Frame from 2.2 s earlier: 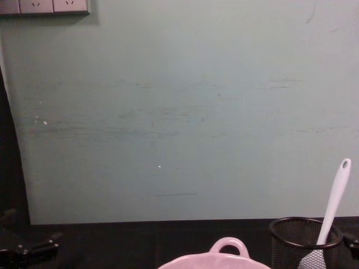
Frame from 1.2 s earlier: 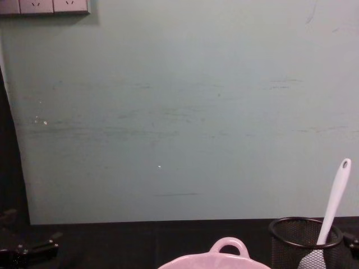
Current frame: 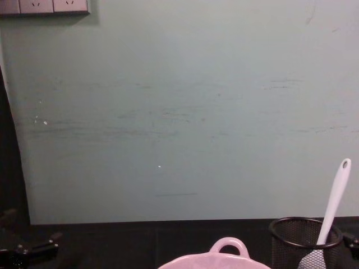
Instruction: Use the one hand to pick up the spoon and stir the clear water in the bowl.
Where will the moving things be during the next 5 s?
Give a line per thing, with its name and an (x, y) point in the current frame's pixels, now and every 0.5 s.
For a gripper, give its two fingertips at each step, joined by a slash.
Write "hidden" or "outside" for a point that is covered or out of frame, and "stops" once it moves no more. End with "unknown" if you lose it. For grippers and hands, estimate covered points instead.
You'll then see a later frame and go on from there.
robot's right gripper: (347, 238)/outside (347, 238)/outside (347, 238)/outside (347, 238)/outside (347, 238)/outside (347, 238)/outside outside (346, 202)/outside (323, 178)/(352, 191) (317, 167)/(341, 185) (323, 170)/(337, 181)

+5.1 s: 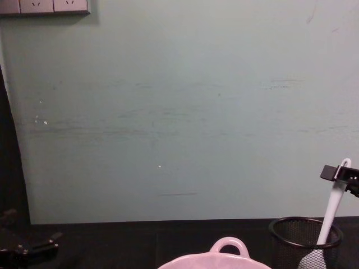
white silicone spatula: (325, 229) (322, 212) (317, 182) (314, 140) (314, 140) (314, 141) (272, 162) (231, 182) (196, 208) (191, 223) (202, 216)
robot's right gripper: (325, 171)/(337, 180) (328, 169)/(332, 170) (312, 124)/(316, 123) (308, 80)/(313, 80) (308, 83)/(312, 82) (308, 84)/(312, 83) (289, 83)/(293, 82) (217, 103)/(222, 101) (185, 160)/(189, 158) (171, 172)/(176, 169) (211, 160)/(216, 158)

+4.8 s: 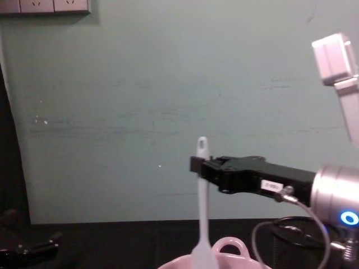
white silicone spatula: (204, 215) (198, 216) (193, 217) (188, 219) (217, 223) (234, 224) (232, 222) (230, 220) (220, 220) (208, 221) (198, 222)
robot's right gripper: (195, 162)/(200, 160) (223, 168)/(227, 166) (187, 172)/(192, 170) (179, 165)/(184, 163) (222, 160)/(227, 158) (207, 177)/(212, 174) (179, 177)/(184, 176) (215, 168)/(220, 166) (204, 178)/(209, 175) (169, 175)/(175, 173) (216, 164)/(222, 162)

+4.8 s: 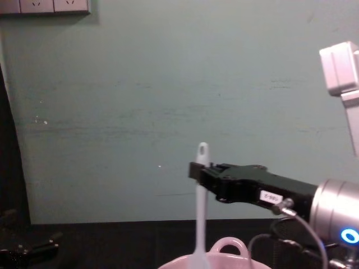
white silicone spatula: (201, 221) (194, 225) (187, 229) (180, 233) (197, 234) (214, 234) (178, 234) (183, 205) (242, 146) (288, 119) (304, 148)
robot's right gripper: (192, 168)/(198, 166) (228, 166)/(233, 165) (184, 181)/(190, 179) (170, 177)/(176, 175) (224, 164)/(229, 163) (204, 175)/(209, 173) (169, 174)/(175, 172) (177, 144)/(183, 142) (247, 57)/(252, 57) (292, 55)/(297, 55) (300, 89)/(304, 89)

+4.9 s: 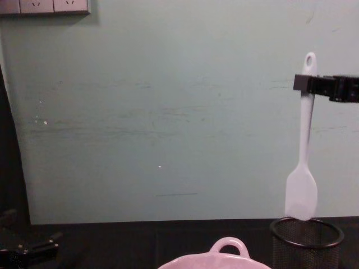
white silicone spatula: (304, 140) (306, 182) (307, 207) (311, 215) (314, 222) (318, 230) stops
robot's right gripper: (299, 82)/(304, 81) (300, 123)/(304, 123) (303, 150)/(308, 150) (306, 160)/(310, 161) (309, 168)/(314, 170) (313, 180)/(330, 186) (329, 190)/outside outside (356, 236)/outside (352, 235)/outside (353, 235)/outside

